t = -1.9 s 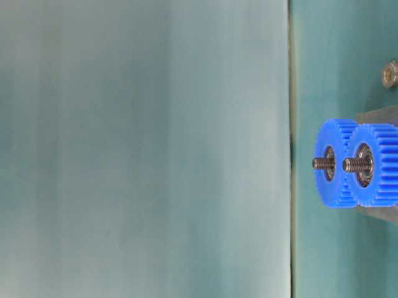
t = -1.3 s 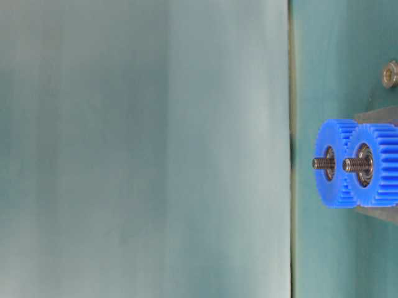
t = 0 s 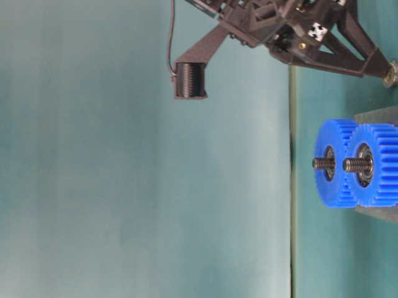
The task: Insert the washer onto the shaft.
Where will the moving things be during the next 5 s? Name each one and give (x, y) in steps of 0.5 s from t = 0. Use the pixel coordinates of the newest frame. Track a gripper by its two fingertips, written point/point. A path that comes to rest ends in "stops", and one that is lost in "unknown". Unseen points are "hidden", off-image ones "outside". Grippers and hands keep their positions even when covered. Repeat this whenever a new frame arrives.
metal washer: (391, 74) (391, 74) (388, 75) (338, 95) (296, 144) (307, 158) (314, 162) (318, 163) (322, 163) (325, 163) (327, 163)
robot's right gripper: (391, 78)/(362, 78) outside/(381, 78) outside/(390, 69) (329, 99)/(320, 97) (298, 147)/(291, 143) (308, 163)/(300, 158) (316, 166)/(307, 161) (320, 170)/(311, 164) (325, 169)/(316, 164) (303, 169)/(284, 154) (392, 67)/(355, 77)

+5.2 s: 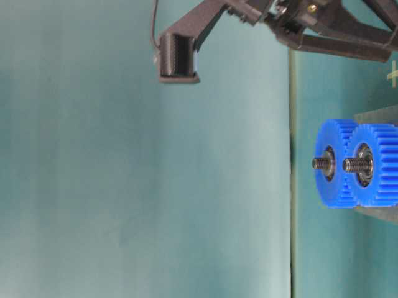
metal washer: hidden hidden hidden hidden hidden (340, 161) (344, 166) (349, 165) (354, 166) (364, 165) (364, 165)
robot's right gripper: outside/(386, 61) outside outside outside (389, 89)/(373, 92) (346, 141)/(333, 140) (350, 170)/(336, 167) (354, 168)/(340, 165) (359, 168)/(343, 165) (342, 170)/(317, 162) (325, 150)/(303, 144)

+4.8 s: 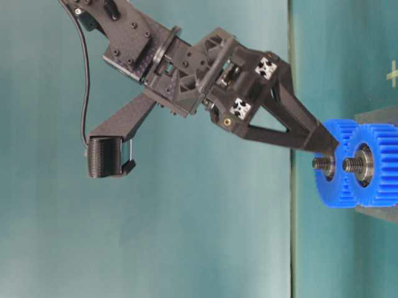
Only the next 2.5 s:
robot's right gripper: (333, 155)/(309, 149) (323, 139)/(301, 134) (296, 108)/(278, 108) (281, 64)/(266, 70) (265, 33)/(253, 43) (265, 33)/(252, 42)

